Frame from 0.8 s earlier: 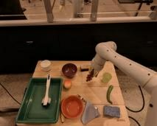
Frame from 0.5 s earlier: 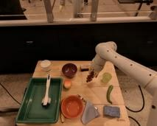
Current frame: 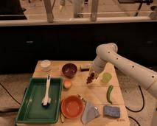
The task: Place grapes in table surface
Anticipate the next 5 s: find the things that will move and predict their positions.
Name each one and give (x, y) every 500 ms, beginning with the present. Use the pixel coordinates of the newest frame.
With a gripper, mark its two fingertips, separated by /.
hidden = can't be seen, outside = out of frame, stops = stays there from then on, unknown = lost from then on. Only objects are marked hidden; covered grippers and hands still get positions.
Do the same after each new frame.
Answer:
dark red grape bunch: (91, 78) (91, 80) (90, 84) (89, 87) (89, 89) (89, 90) (90, 90) stops
robot's right gripper: (92, 77)/(92, 77) (92, 80)/(92, 79) (92, 83)/(91, 82) (91, 86)/(91, 85) (91, 89)/(91, 88) (94, 92)/(88, 87) (98, 94)/(86, 83) (97, 93)/(86, 83) stops

